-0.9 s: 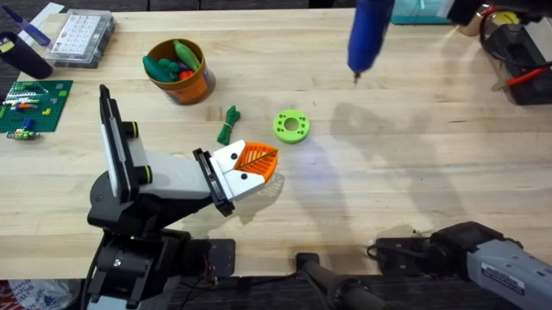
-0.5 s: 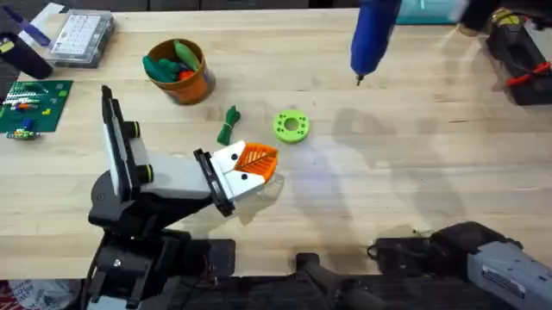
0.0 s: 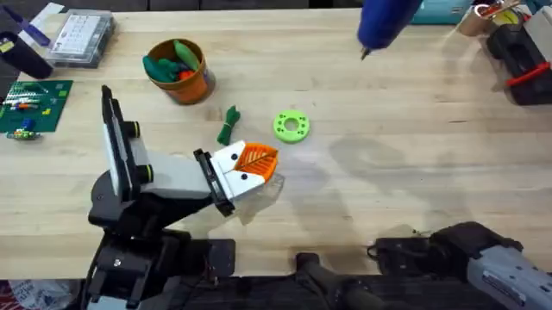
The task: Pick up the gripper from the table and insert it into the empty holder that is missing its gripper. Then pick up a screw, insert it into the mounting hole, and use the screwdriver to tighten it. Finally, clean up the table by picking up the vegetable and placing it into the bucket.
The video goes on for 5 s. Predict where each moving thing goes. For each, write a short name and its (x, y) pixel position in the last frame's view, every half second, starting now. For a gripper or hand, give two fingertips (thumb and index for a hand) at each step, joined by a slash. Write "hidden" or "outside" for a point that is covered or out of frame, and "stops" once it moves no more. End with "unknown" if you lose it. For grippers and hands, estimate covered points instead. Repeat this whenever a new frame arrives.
blue electric screwdriver: (393, 7) (356, 14) (273, 19) (226, 36) (203, 60) (186, 76) (188, 83) (191, 87) (196, 87) stops
robot's right gripper: outside outside outside outside (169, 60)/(169, 57) (163, 78)/(163, 75) (169, 88)/(169, 85) (173, 94)/(173, 92) (177, 90)/(177, 88) (184, 86)/(184, 84) (169, 78)/(169, 75)

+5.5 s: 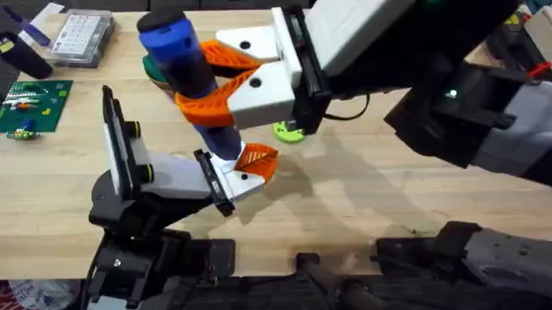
blue electric screwdriver: (194, 84) (196, 87) (197, 87) (198, 88) (187, 70) (184, 41) (186, 30) (187, 29) (187, 28) (219, 38) (299, 44)
human hand: outside outside outside outside outside outside outside outside outside (261, 79)/(205, 38) (330, 78)/(277, 51)
robot's right gripper: (174, 88)/(174, 86) (176, 91)/(176, 89) (178, 90)/(178, 88) (178, 90)/(178, 88) (167, 73)/(167, 71) outside (143, 9)/(143, 5) (145, 4)/(144, 1) stops

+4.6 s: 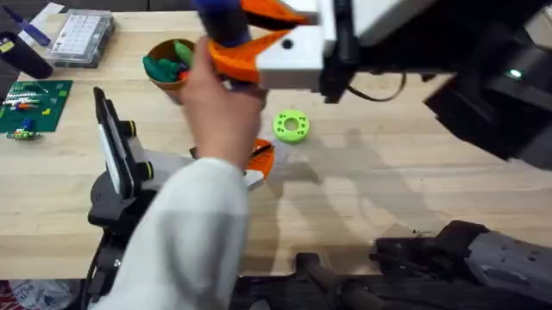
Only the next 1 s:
blue electric screwdriver: (229, 41) (317, 45) (368, 133)
human hand: (261, 79)/(205, 38) (347, 77)/(295, 54) (389, 154)/(362, 138)

